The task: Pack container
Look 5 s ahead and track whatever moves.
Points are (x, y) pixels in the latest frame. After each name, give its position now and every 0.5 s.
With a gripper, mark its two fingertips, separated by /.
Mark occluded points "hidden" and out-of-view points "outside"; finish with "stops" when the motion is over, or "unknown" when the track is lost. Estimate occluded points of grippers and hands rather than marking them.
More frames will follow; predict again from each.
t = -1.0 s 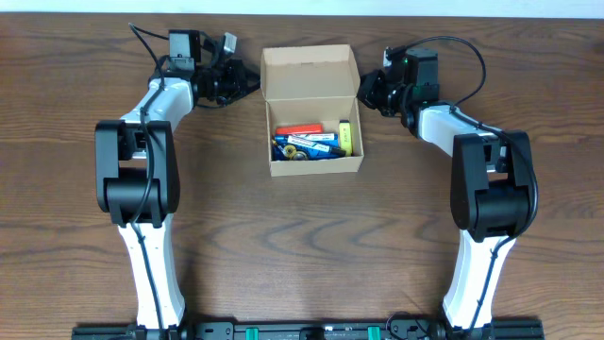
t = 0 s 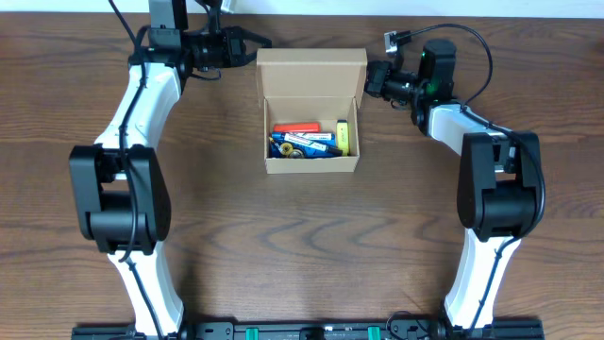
cardboard box with hinged lid: (311, 110) (311, 134) stops
robot's left gripper: (269, 43)/(269, 43) (268, 83)/(268, 83) (271, 131)/(272, 131) (280, 146)/(281, 147) (280, 154)/(280, 155) (258, 152)/(259, 152) (247, 236)/(248, 237) (232, 237)/(268, 257) (231, 238)/(268, 256) (212, 213)/(254, 231) (204, 213)/(245, 229)
robot's right gripper: (345, 70)/(345, 70) (348, 84)/(348, 84) (347, 133)/(347, 133) (348, 145)/(348, 145) (349, 152)/(349, 152) (377, 165)/(377, 165) (418, 246)/(418, 246) (394, 269)/(432, 263) (394, 267)/(431, 267) stops

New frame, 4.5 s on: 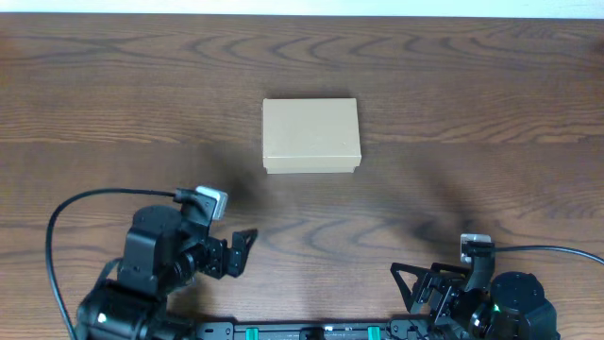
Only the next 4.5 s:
robot's left gripper: (212, 213)/(254, 231) (204, 213)/(245, 229) (199, 206)/(242, 223) stops
robot's right gripper: (394, 267)/(431, 268) (394, 267)/(431, 268) (394, 267)/(431, 268) (394, 267)/(431, 268) (393, 265)/(430, 265) (394, 220)/(439, 213) (384, 220)/(425, 214) stops

